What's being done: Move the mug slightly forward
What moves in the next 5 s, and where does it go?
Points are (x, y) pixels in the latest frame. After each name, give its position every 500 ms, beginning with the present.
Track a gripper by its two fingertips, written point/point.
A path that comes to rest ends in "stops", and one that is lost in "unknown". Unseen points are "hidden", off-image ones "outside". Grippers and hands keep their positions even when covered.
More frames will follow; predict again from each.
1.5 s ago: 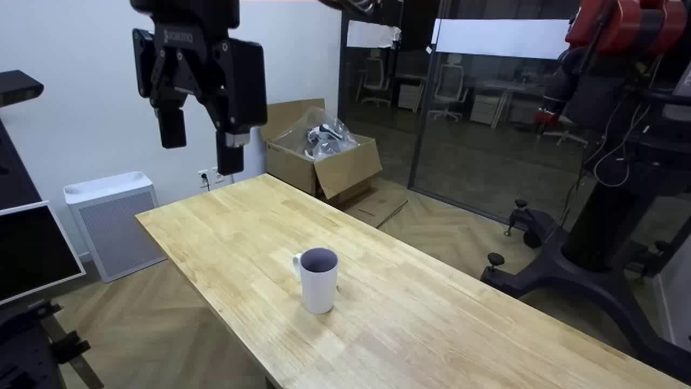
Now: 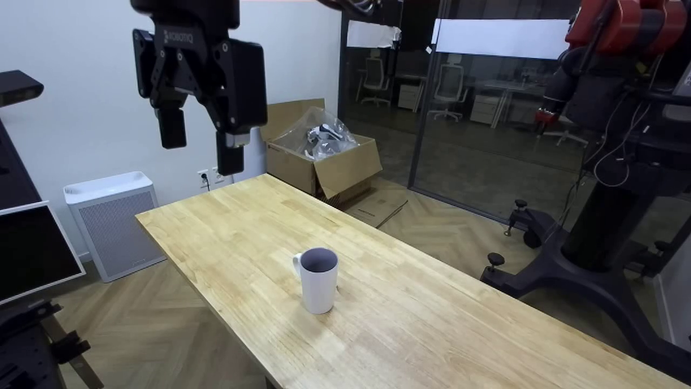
gripper: (230, 172)/(177, 147) (325, 176)/(270, 164) (354, 235)/(309, 217) (345, 236)/(306, 218) (345, 267)/(308, 246) (360, 296)/(326, 273) (357, 285)/(324, 265) (354, 277)/(323, 260) (346, 280)/(331, 271) (330, 276)/(327, 274) (332, 275)/(329, 273)

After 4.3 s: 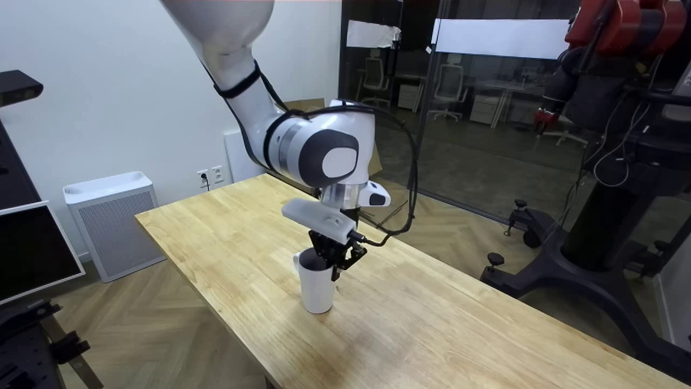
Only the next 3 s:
white mug with handle: (316, 280) (315, 278) (337, 270) (358, 266) (374, 271) stops
gripper: (335, 278)/(329, 274) (331, 276)/(327, 274) (343, 268)/(340, 266) (370, 269)/(368, 267) (377, 273)/(376, 270) (375, 273)/(379, 259) (371, 256)/(385, 235)

